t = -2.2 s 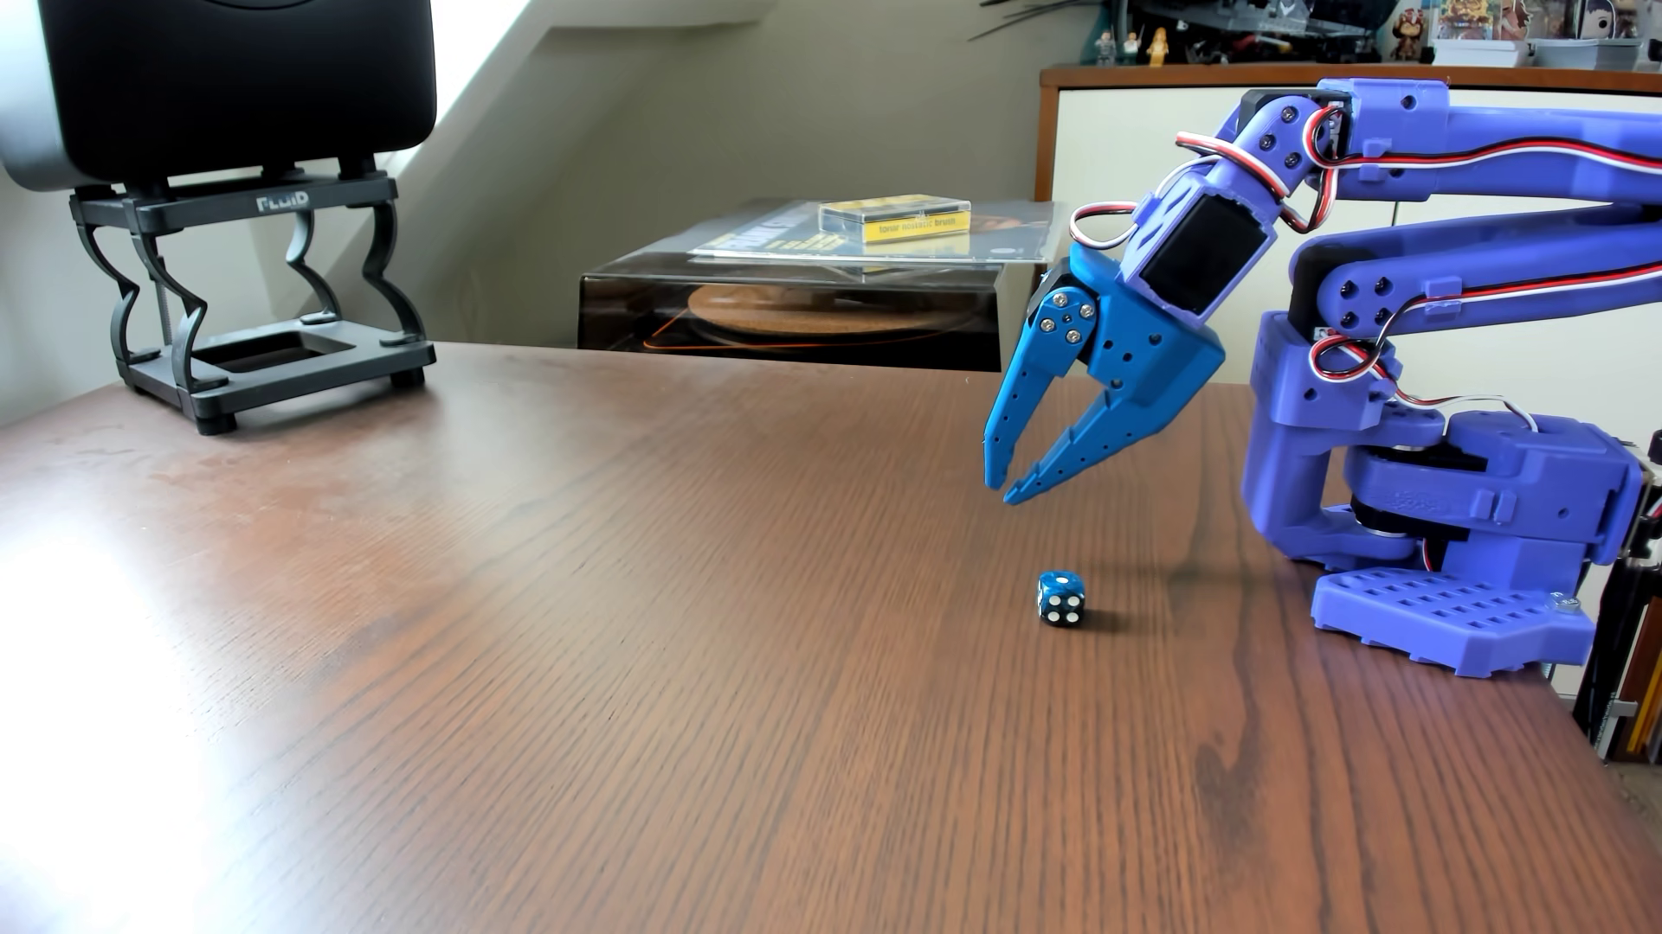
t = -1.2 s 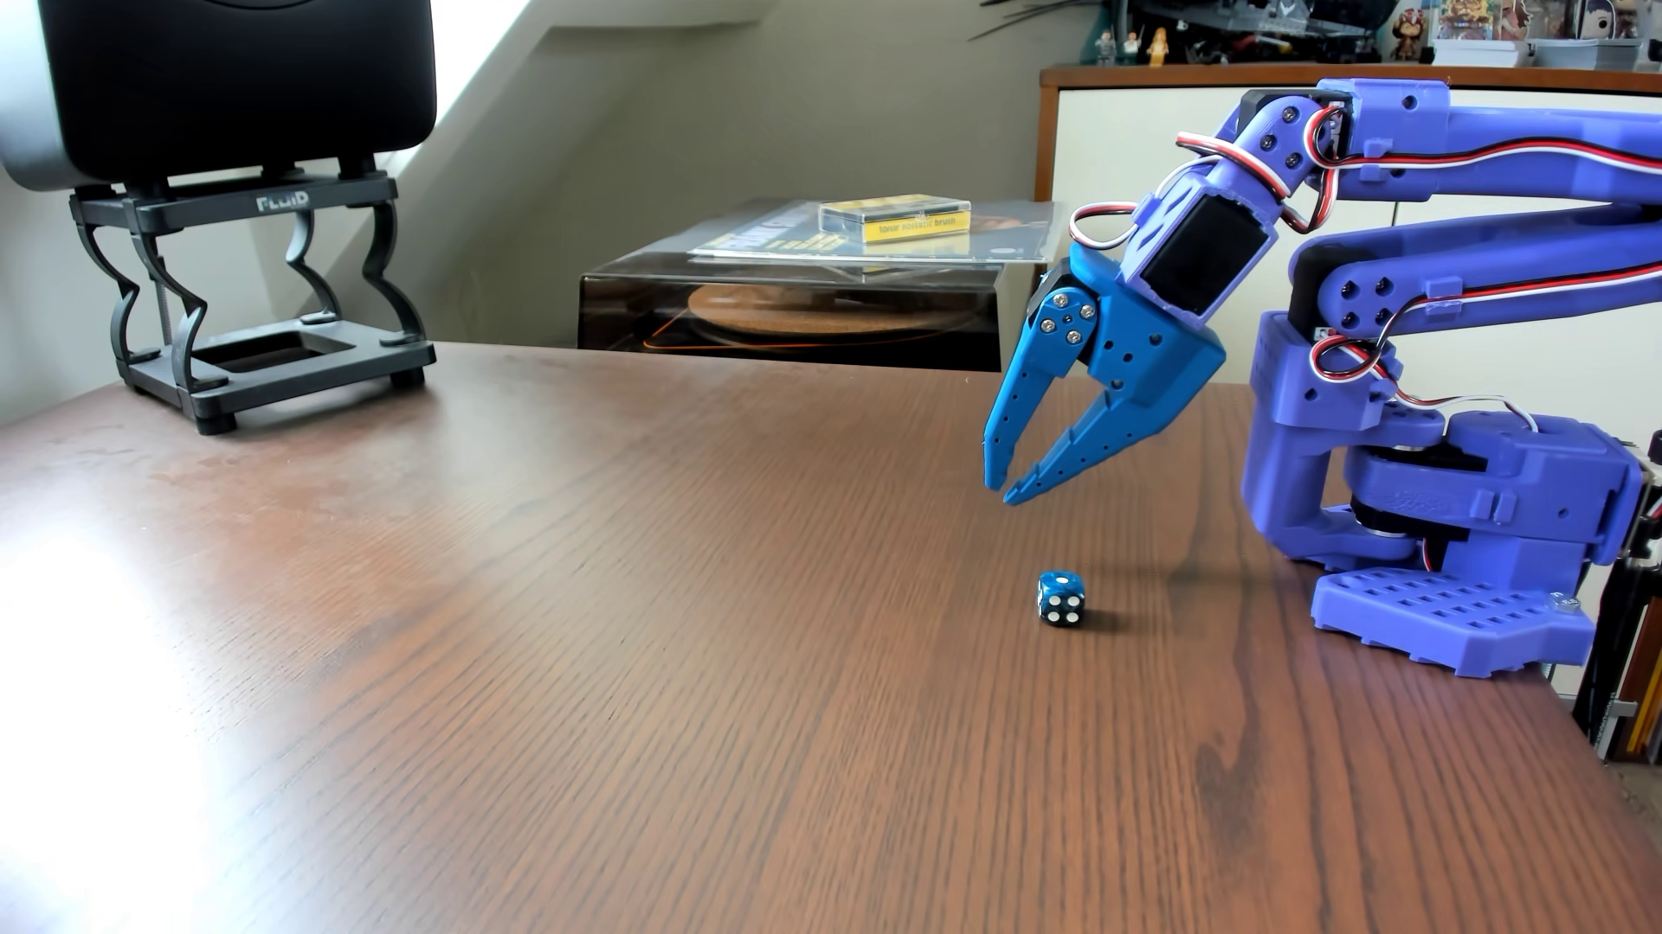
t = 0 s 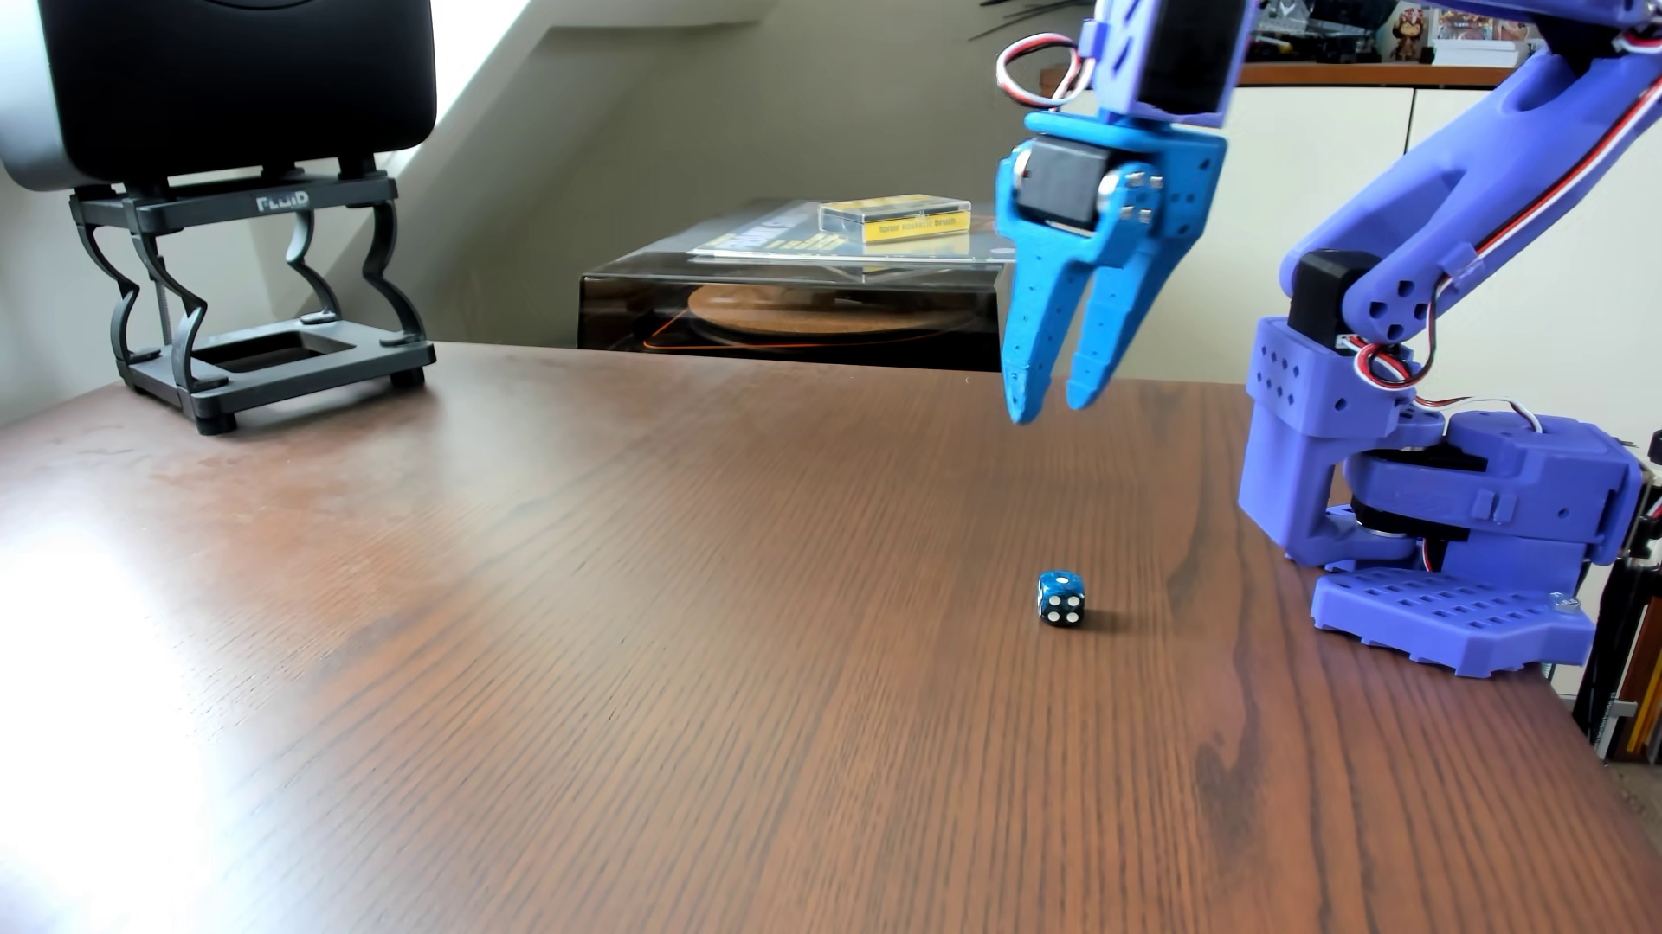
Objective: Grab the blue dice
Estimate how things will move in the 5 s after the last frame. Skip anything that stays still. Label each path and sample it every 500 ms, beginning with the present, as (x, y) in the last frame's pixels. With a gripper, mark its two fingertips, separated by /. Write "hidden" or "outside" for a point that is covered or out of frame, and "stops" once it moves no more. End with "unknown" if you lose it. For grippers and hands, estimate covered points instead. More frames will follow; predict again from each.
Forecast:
blue dice: (1060, 599) (1060, 599) (1060, 599) (1060, 599) (1060, 599) (1060, 599) (1060, 599) (1057, 579) (1057, 579) (1023, 581) (1023, 581)
blue robot gripper: (1021, 420)/(1075, 407) (1071, 529)/(1103, 509) (1072, 590)/(1098, 560) (1000, 579)/(1044, 534) (1027, 596)/(1074, 546) (1060, 620)/(1096, 566) (1060, 620)/(1096, 566) (1091, 589)/(1096, 573) (1091, 633)/(1101, 576) (1028, 617)/(1047, 573) (1023, 615)/(1044, 573)

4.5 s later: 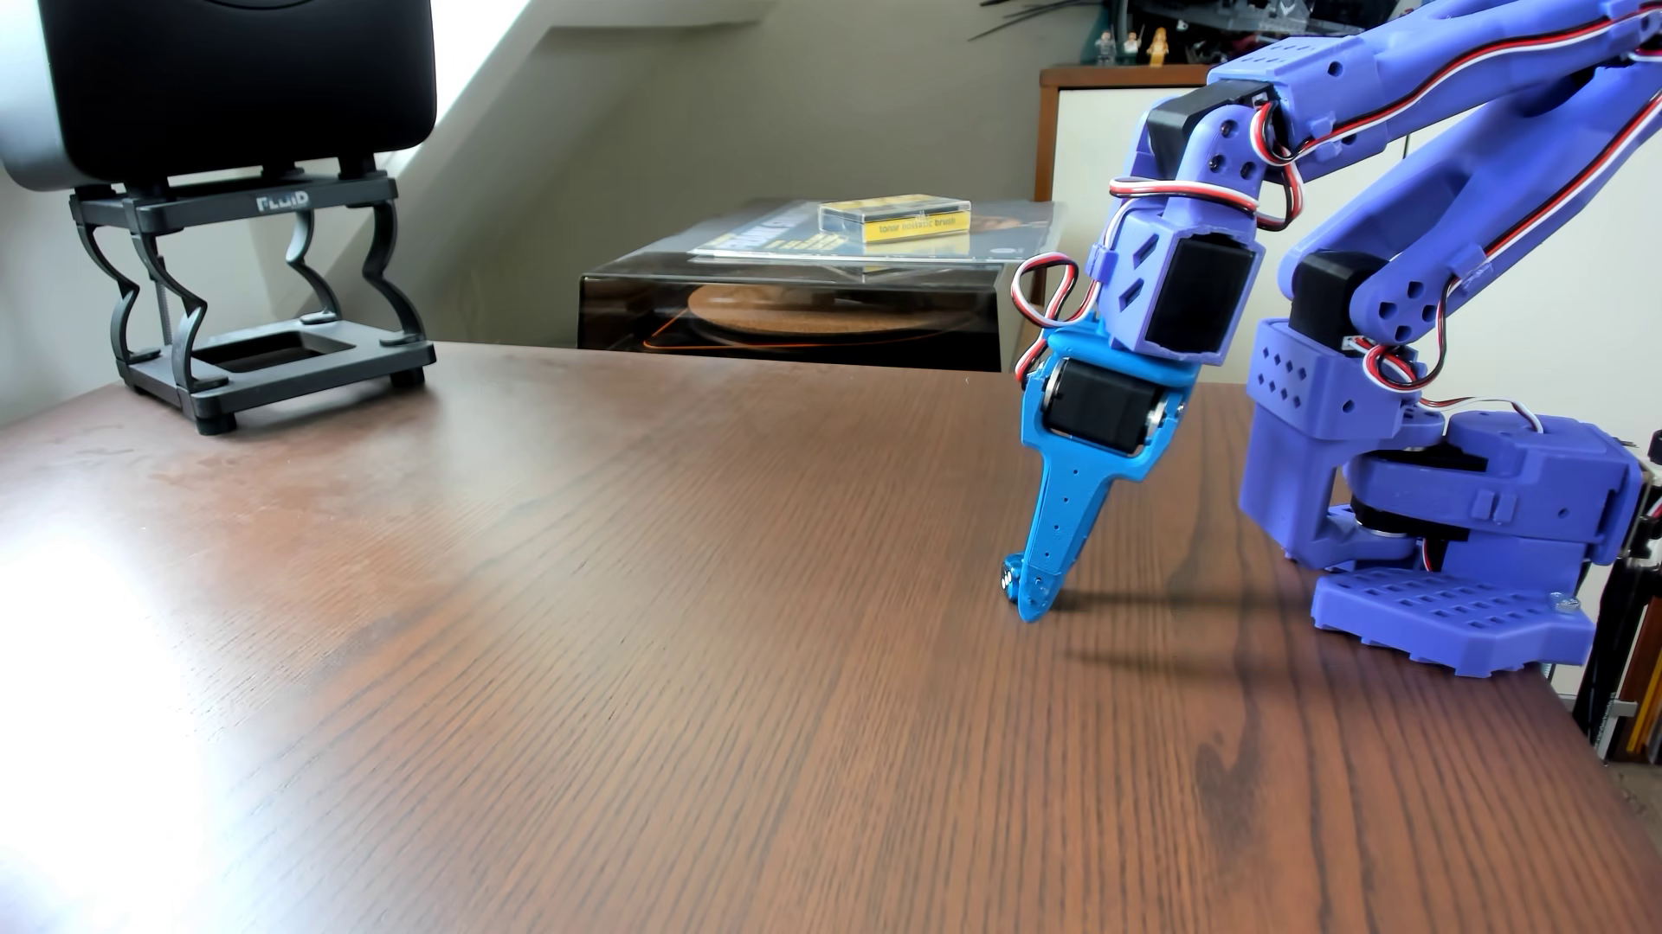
blue dice: (1023, 581) (1023, 581) (1026, 581) (1017, 583) (1015, 584) (1012, 584) (1010, 583) (1001, 555) (954, 424) (908, 293) (940, 224)
blue robot gripper: (1028, 617)/(1047, 573) (1023, 615)/(1044, 573) (1010, 604)/(1034, 571) (991, 604)/(1021, 573) (990, 602)/(1019, 573) (1003, 596)/(1022, 574) (1007, 610)/(1026, 575) (1004, 571)/(1020, 549) (947, 431)/(975, 424) (889, 290)/(931, 300) (921, 216)/(956, 237)

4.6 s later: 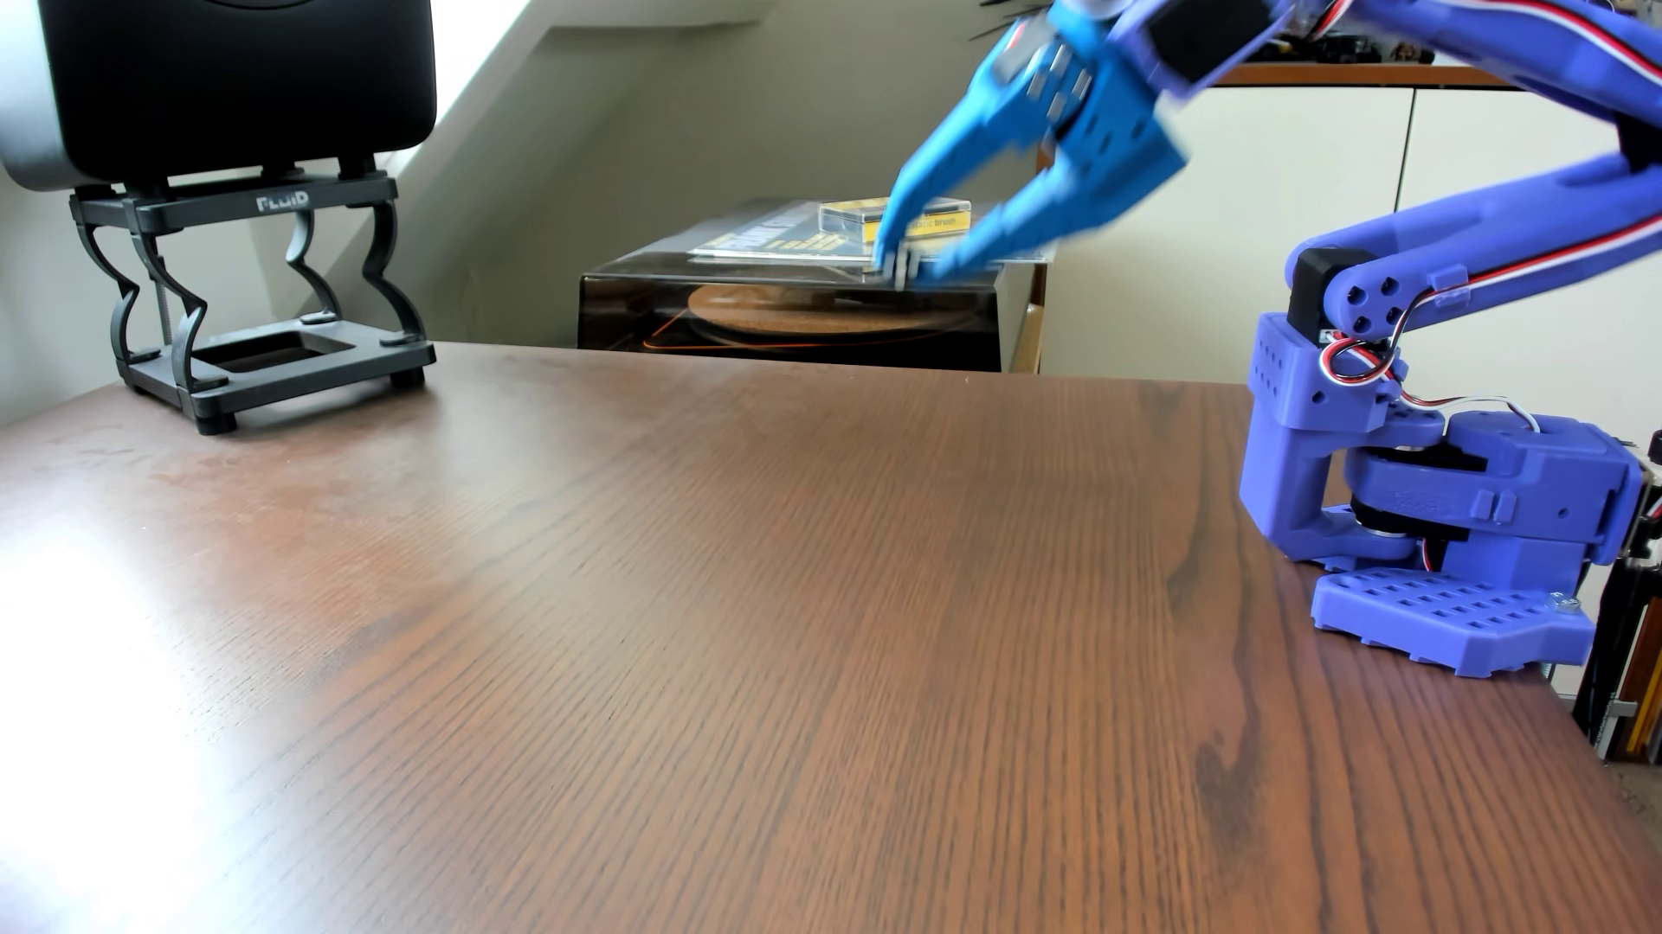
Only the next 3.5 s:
blue dice: (898, 267) (950, 213) (1002, 159) (1001, 185) (920, 329) (774, 353) hidden hidden
blue robot gripper: (878, 262)/(922, 275) (932, 204)/(965, 227) (986, 146)/(1008, 179) (1017, 99)/(1036, 147) (1013, 68)/(1040, 137) (1013, 62)/(1041, 135) (961, 270)/(972, 297) (963, 430)/(975, 446)

